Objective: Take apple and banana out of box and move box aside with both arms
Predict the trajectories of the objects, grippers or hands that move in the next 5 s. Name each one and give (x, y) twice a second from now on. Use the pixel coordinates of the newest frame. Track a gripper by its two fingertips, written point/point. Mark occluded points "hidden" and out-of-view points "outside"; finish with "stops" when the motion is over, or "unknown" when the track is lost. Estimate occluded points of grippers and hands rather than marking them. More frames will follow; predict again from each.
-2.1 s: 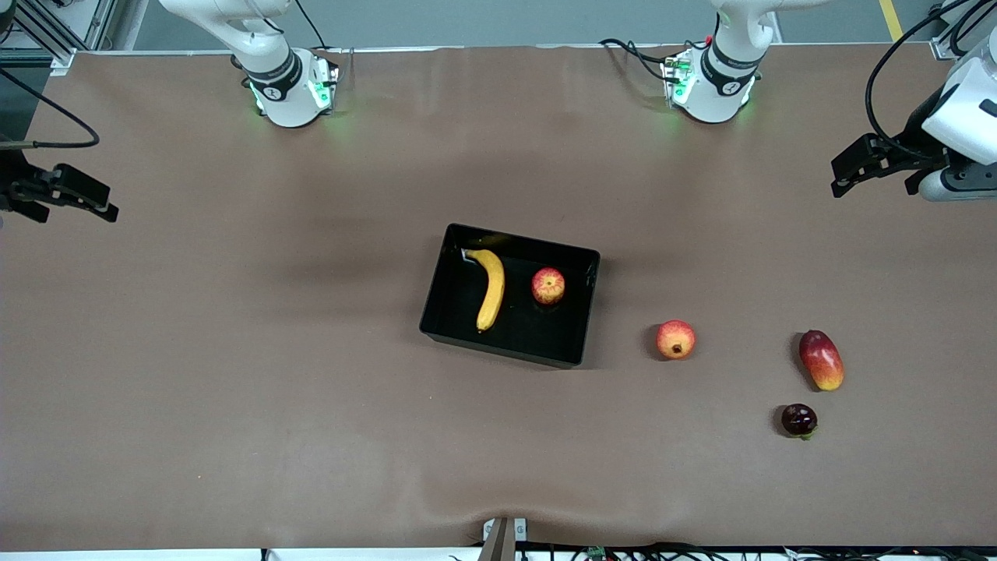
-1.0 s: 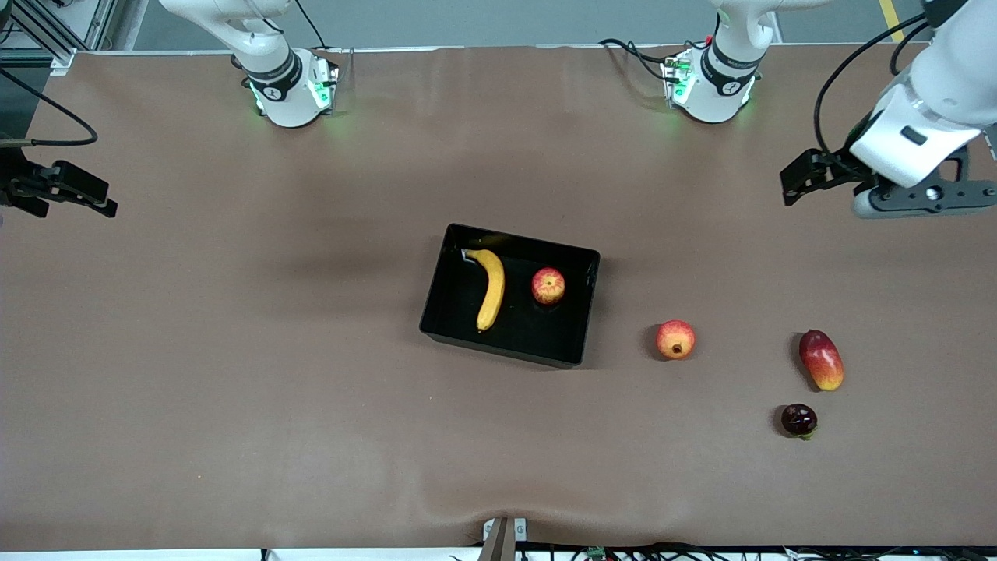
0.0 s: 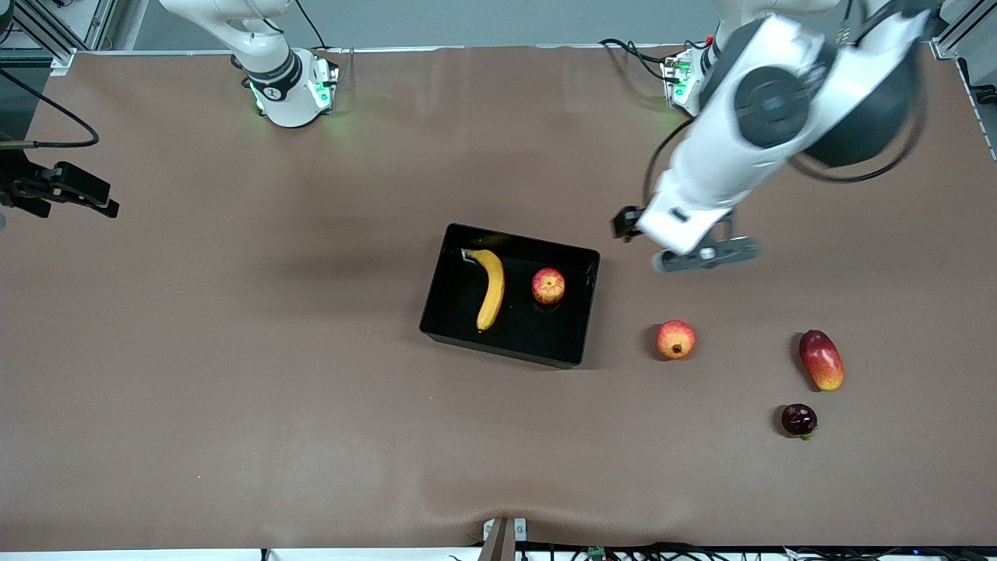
red apple: (548, 285) (548, 285) (548, 285) (548, 285) (548, 285) (548, 285) (551, 287) (582, 293) (618, 298) hidden hidden
robot's left gripper: (625, 238)/(680, 229) (556, 264)/(604, 254) (523, 280)/(566, 268) (517, 279)/(558, 268) (524, 287)/(564, 276) (526, 290)/(564, 279) (531, 291)/(560, 284) (547, 296)/(579, 286) (597, 306)/(632, 295) (637, 320)/(672, 310) (651, 323)/(685, 312)
robot's right gripper: (52, 212)/(114, 212) (52, 212)/(115, 212) (52, 212)/(115, 212) (52, 212)/(115, 212) (42, 211)/(106, 211) (42, 211)/(106, 211) (42, 211)/(107, 211) (66, 216)/(130, 214) (110, 236)/(170, 230) (115, 248)/(174, 244) (109, 249)/(167, 246)

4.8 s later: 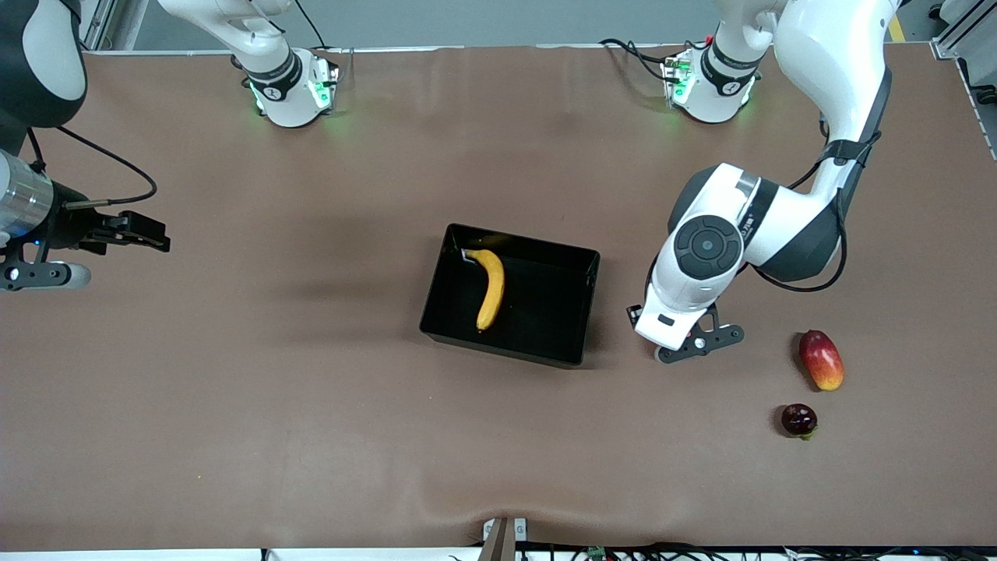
robot's left gripper: (645, 322)/(680, 311) (668, 327)/(703, 317) (727, 341)/(762, 332) (741, 342)/(773, 335) (741, 339)/(772, 333) (734, 346)/(775, 339) (666, 332)/(714, 334) (535, 287)/(583, 285) (484, 291)/(527, 278) (462, 290)/(503, 280) (460, 291)/(502, 286)
robot's right gripper: (108, 248)/(166, 245) (111, 250)/(169, 247) (112, 252)/(170, 249) (107, 252)/(165, 250) (102, 255)/(160, 253) (89, 255)/(145, 256) (88, 264)/(143, 266) (92, 269)/(146, 270) (110, 274)/(160, 276) (120, 277)/(168, 279) (133, 283)/(180, 286)

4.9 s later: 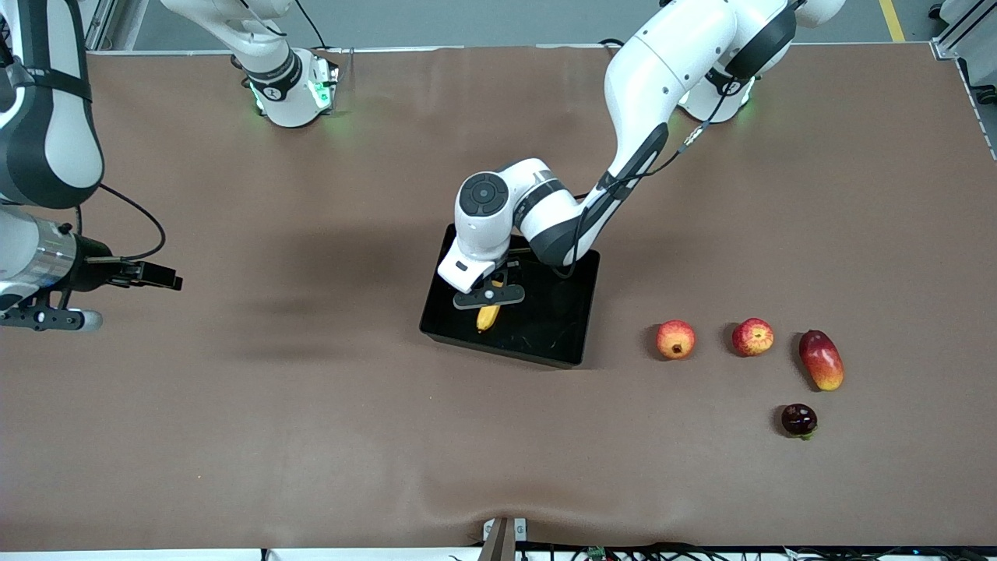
yellow banana: (489, 287) (489, 287) (489, 287) (489, 287) (489, 287) (489, 287) (490, 288) (491, 290) (486, 292) (499, 297) (609, 334)
robot's left gripper: (461, 290)/(502, 285) (454, 290)/(494, 285) (447, 292)/(487, 287) (447, 292)/(487, 288) (457, 300)/(498, 296) (468, 299)/(509, 294) (471, 297)/(511, 292) (484, 298)/(500, 296) (480, 301)/(496, 299) (487, 295)/(506, 292) (614, 346)/(634, 341)
robot's right gripper: (131, 282)/(178, 284) (169, 291)/(215, 293) (212, 295)/(256, 302) (213, 295)/(257, 303) (219, 295)/(262, 302) (227, 295)/(270, 302) (245, 298)/(287, 307) (242, 290)/(284, 301) (243, 293)/(284, 303) (253, 296)/(294, 306) (332, 302)/(371, 310)

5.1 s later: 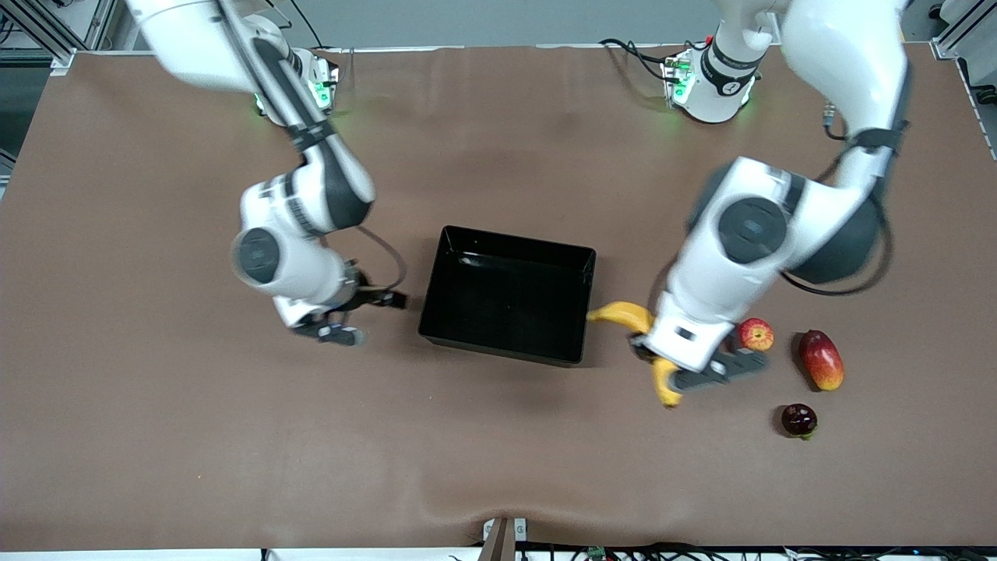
yellow banana: (643, 346) (714, 372) (732, 390) (742, 395) stops
black box: (508, 295) (508, 295) (508, 295) (478, 306) (364, 340) (264, 343) (218, 333) stops
robot's left gripper: (645, 357)/(665, 352) (719, 386)/(738, 383) (736, 402)/(753, 398) (747, 404)/(763, 399) (745, 408)/(780, 396) (806, 399)/(859, 386) (822, 311)/(887, 301) (804, 223)/(869, 219) (809, 179)/(875, 175) (819, 175)/(885, 171) (823, 176)/(889, 172)
robot's right gripper: (357, 296)/(397, 304) (405, 281)/(445, 289) (426, 278)/(449, 283) (430, 289)/(432, 289) (314, 319)/(315, 320) (175, 323)/(177, 323) (150, 324)/(152, 324) (130, 330)/(155, 333) (98, 325)/(146, 327) (87, 252)/(143, 247) (83, 191)/(143, 186)

